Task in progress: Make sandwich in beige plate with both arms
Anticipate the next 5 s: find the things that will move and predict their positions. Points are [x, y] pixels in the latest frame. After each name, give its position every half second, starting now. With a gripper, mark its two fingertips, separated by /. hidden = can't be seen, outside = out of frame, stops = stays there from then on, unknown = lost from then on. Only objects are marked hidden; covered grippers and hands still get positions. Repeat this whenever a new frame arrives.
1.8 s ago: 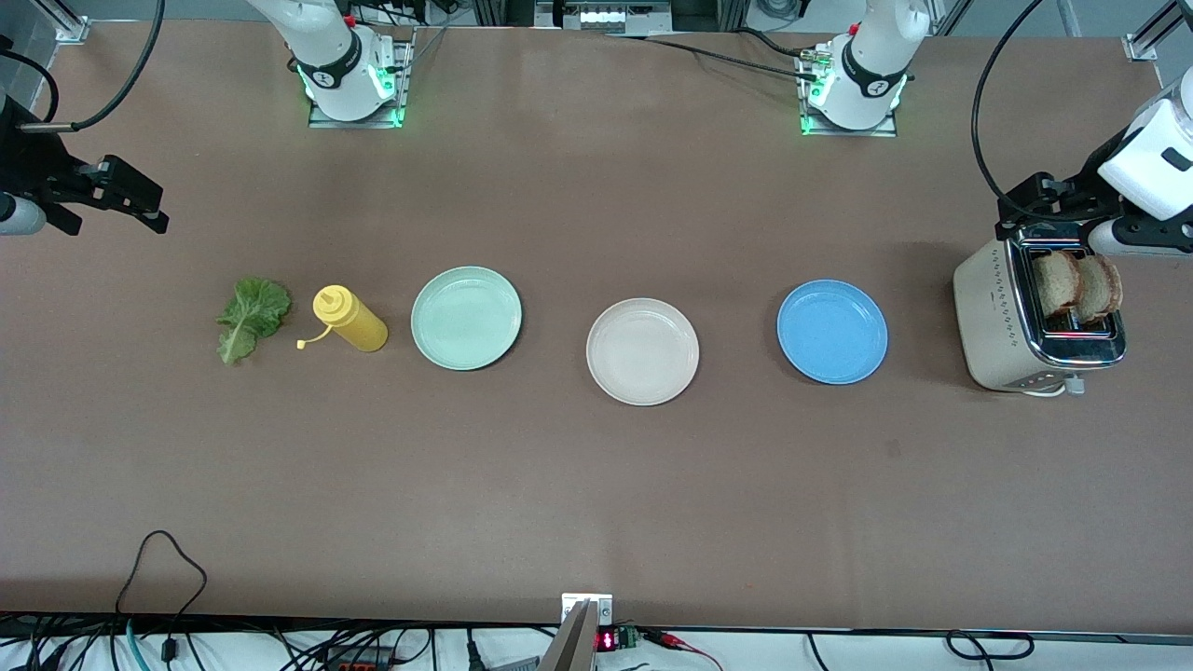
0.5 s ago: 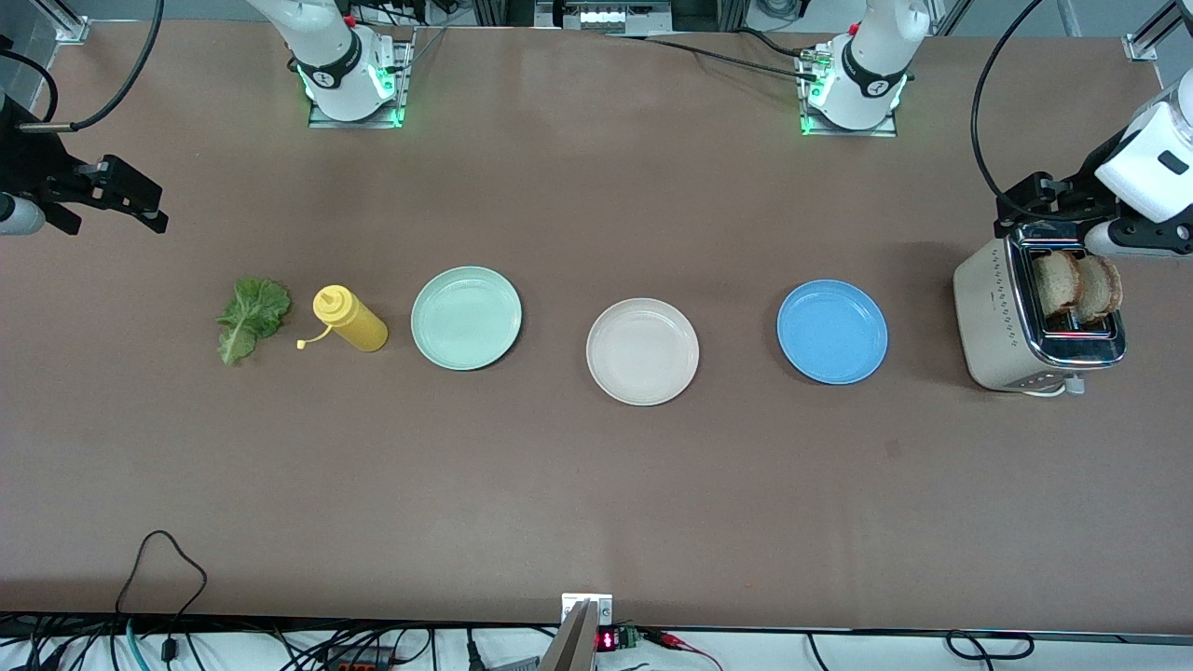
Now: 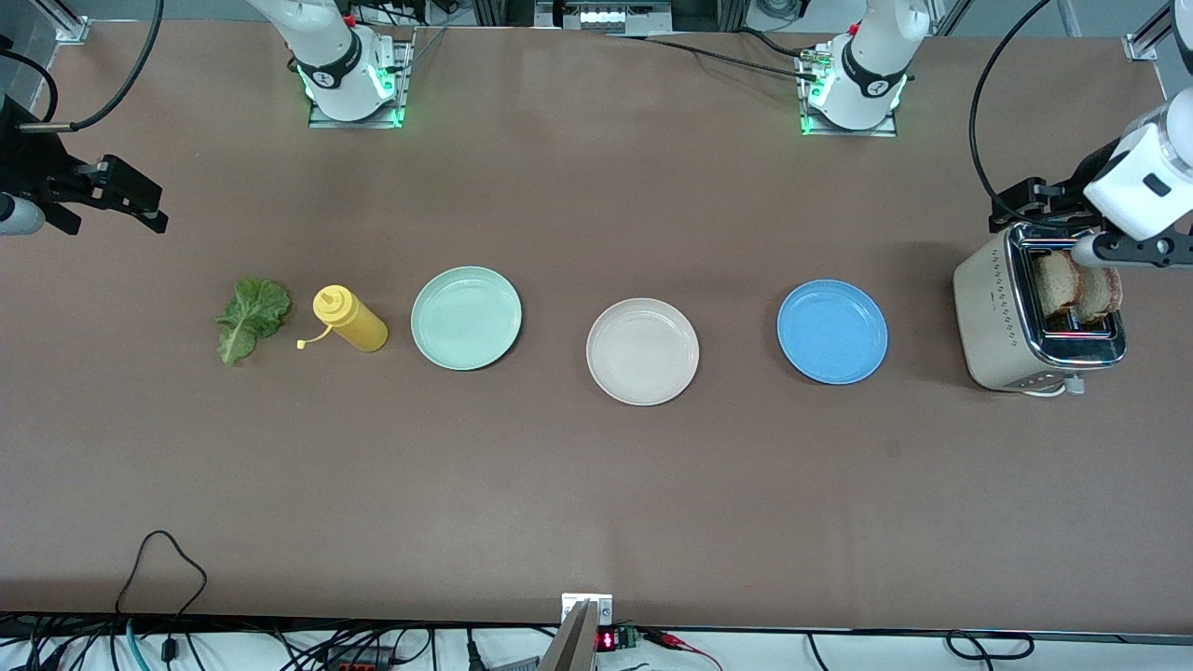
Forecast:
slice of bread: [1049, 287] [1049, 287] [1049, 287] [1049, 287] [1049, 287] [1049, 287] [1052, 285] [1069, 271] [1044, 262] [913, 292] [789, 320]
robot's left gripper: [994, 226]/[1067, 229] [1029, 230]/[1101, 234] [1065, 266]/[1133, 272] [1069, 289]/[1114, 295] [1056, 285]/[1092, 290] [1054, 281]/[1084, 286] [1065, 280]/[1071, 281] [1096, 258]/[1101, 259] [1113, 236]/[1119, 238] [946, 257]/[951, 259] [807, 311]/[811, 312]

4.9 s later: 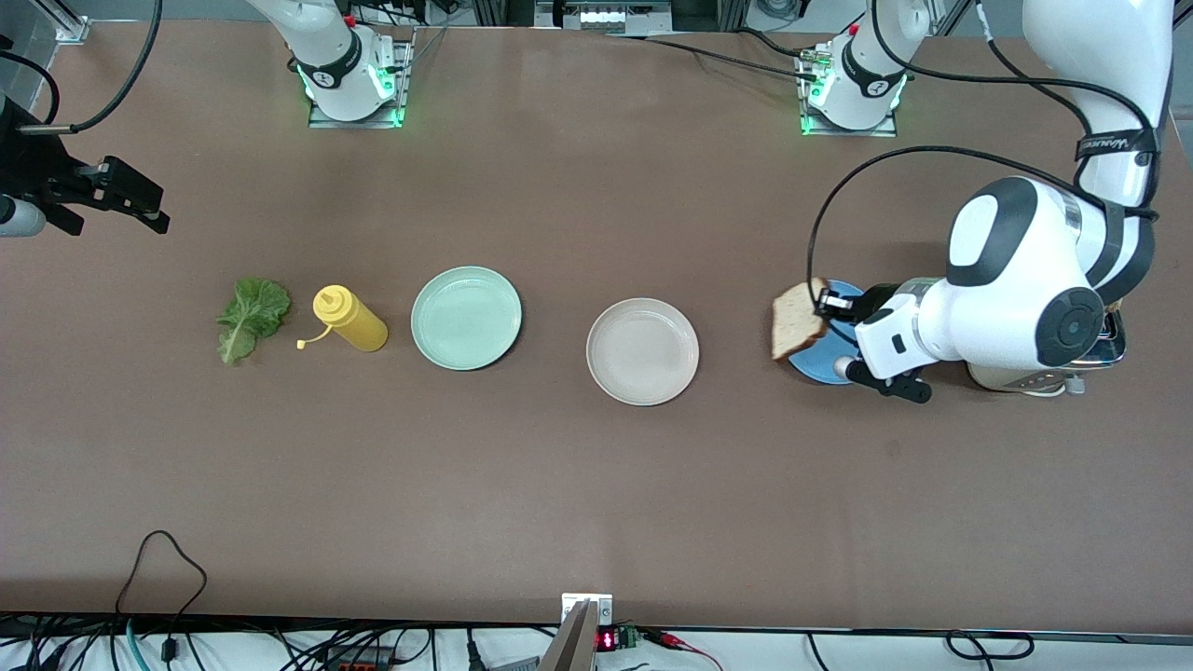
slice of bread: [798, 319] [729, 329] [660, 340] [647, 347] [636, 345] [640, 349] stops
robot's left gripper: [818, 308]/[822, 309] [746, 333]/[749, 333] [680, 333]/[682, 333] [672, 338]/[673, 339] [661, 336]/[662, 338] [660, 334]/[668, 344] [690, 335]/[704, 354] [728, 325]/[759, 348] [799, 334]/[845, 356] [865, 322]/[922, 339] [898, 269]/[967, 289]
robot's right gripper: [83, 228]/[162, 227] [83, 228]/[162, 227] [82, 228]/[161, 227] [87, 235]/[159, 233] [89, 236]/[161, 233] [90, 235]/[161, 232] [99, 237]/[169, 229] [120, 260]/[171, 229] [183, 287]/[212, 240] [245, 312]/[267, 261] [301, 330]/[319, 283]

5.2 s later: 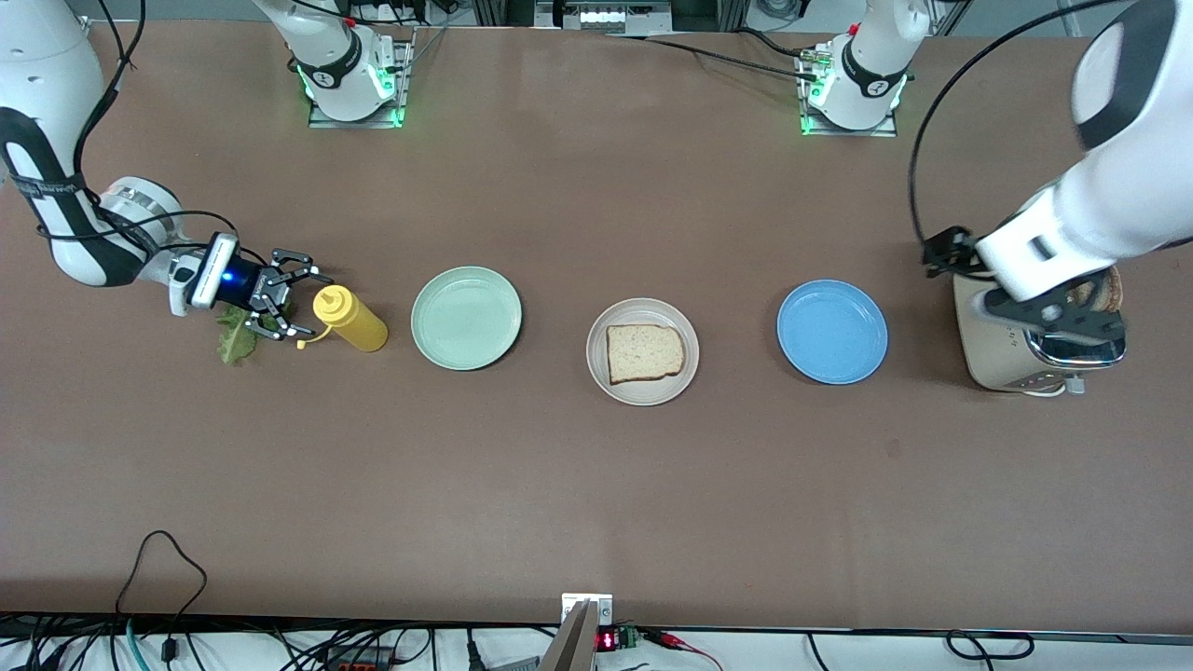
yellow mustard bottle: [351, 319] [351, 319] [351, 319] [351, 320] [349, 328] [354, 355] [392, 370] [444, 366] [500, 348] [532, 343] [561, 334]
robot's left gripper: [933, 269]/[1007, 285] [990, 227]/[1069, 237] [981, 218]/[1060, 229] stops
robot's right gripper: [315, 331]/[332, 284] [335, 346]/[352, 300] [353, 351]/[369, 304] [363, 348]/[376, 309] [368, 348]/[378, 321] [371, 383]/[383, 353] [401, 398]/[417, 368] [443, 395]/[458, 364] [497, 375]/[508, 346] [529, 371]/[537, 345] [553, 362]/[558, 337]

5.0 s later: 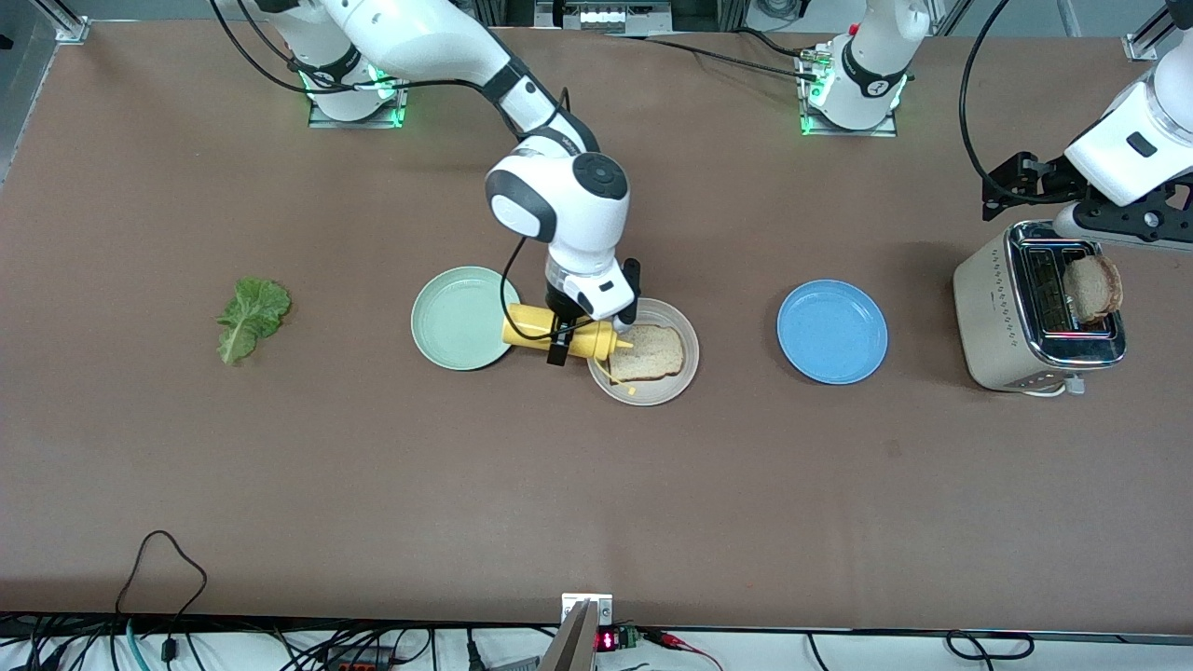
yellow mustard bottle: [561, 334] [574, 339] [574, 339] [572, 339] [556, 355] [491, 365] [428, 360] [343, 345] [289, 325] [281, 306] [297, 300]
robot's right gripper: [553, 362]/[558, 337] [565, 366]/[569, 343] [565, 368]/[569, 345] [564, 369]/[568, 346] [547, 386]/[556, 362] [487, 396]/[504, 366] [423, 388]/[442, 352] [360, 377]/[376, 336] [285, 356]/[294, 314] [298, 330]/[304, 294] [323, 317]/[328, 287]

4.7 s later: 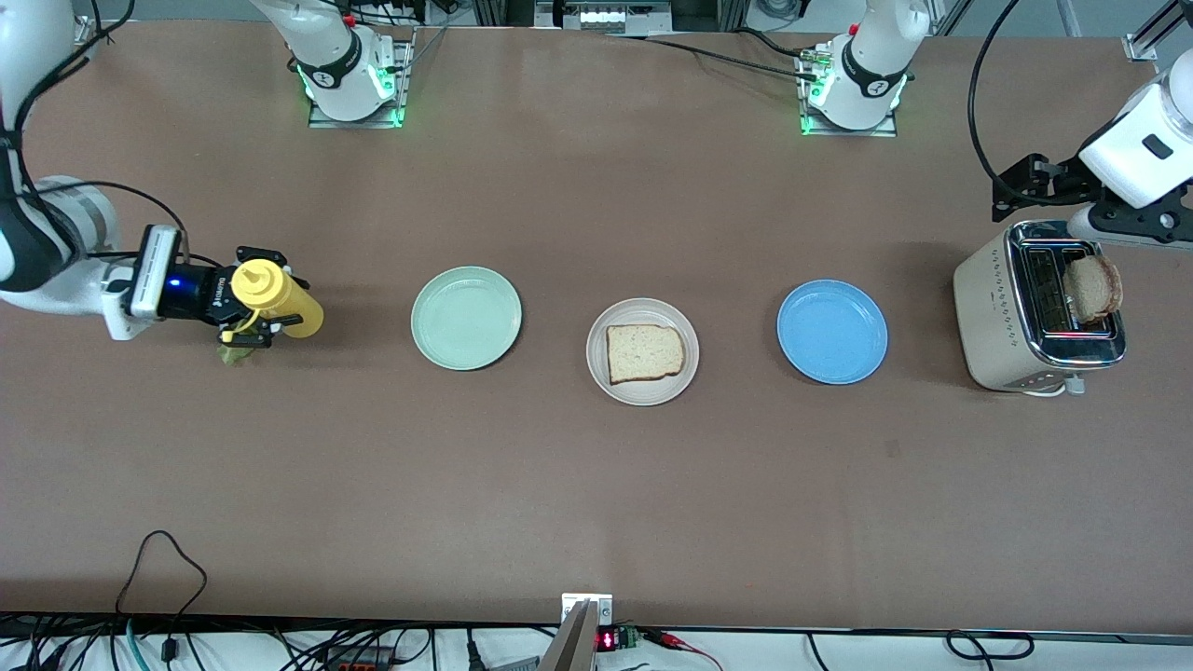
yellow mustard bottle: [278, 298] [313, 302] [329, 304] stops
robot's right gripper: [307, 319]/[313, 286] [339, 318]/[344, 289] [352, 317]/[356, 289] [355, 319]/[359, 293] [346, 329]/[354, 282] [332, 329]/[341, 281] [304, 323]/[312, 275] [242, 324]/[249, 272] [193, 325]/[198, 265] [186, 323]/[198, 258] [162, 306]/[196, 245]

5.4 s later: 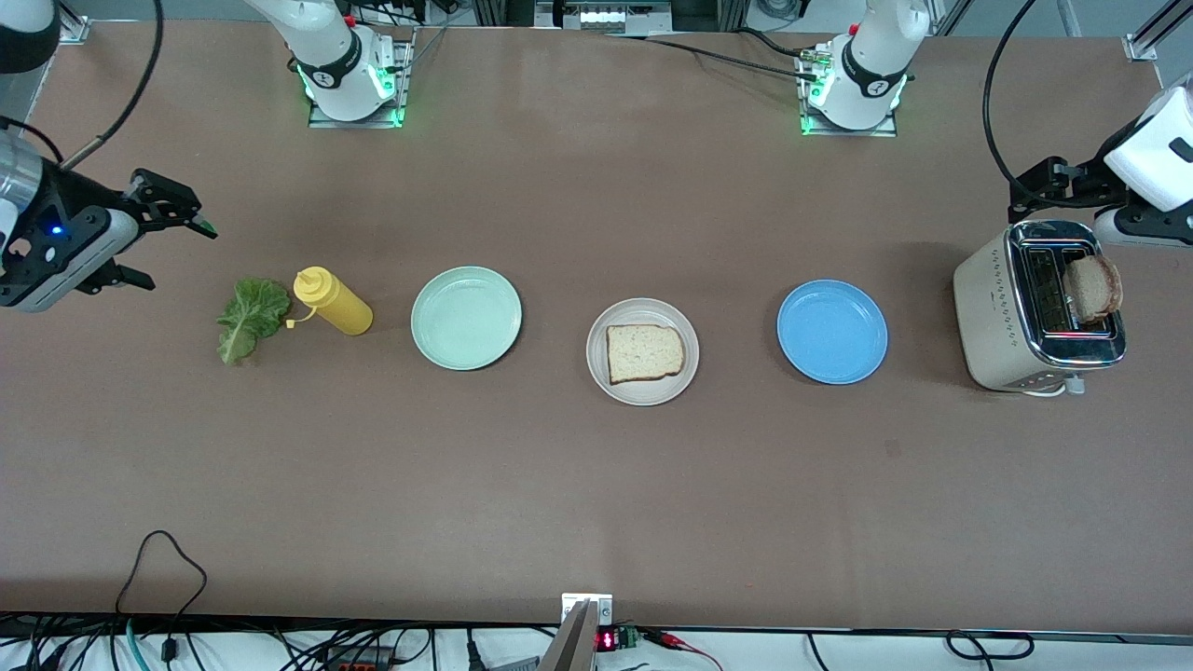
robot's right gripper: [153, 282]/[210, 235] [134, 259]/[205, 239] [93, 212]/[169, 210] [89, 199]/[166, 203] [97, 200]/[175, 202] [80, 213]/[160, 218] [92, 216]/[170, 221] [110, 273]/[178, 278] [151, 319]/[208, 324] [186, 346]/[238, 350] [206, 348]/[245, 351]

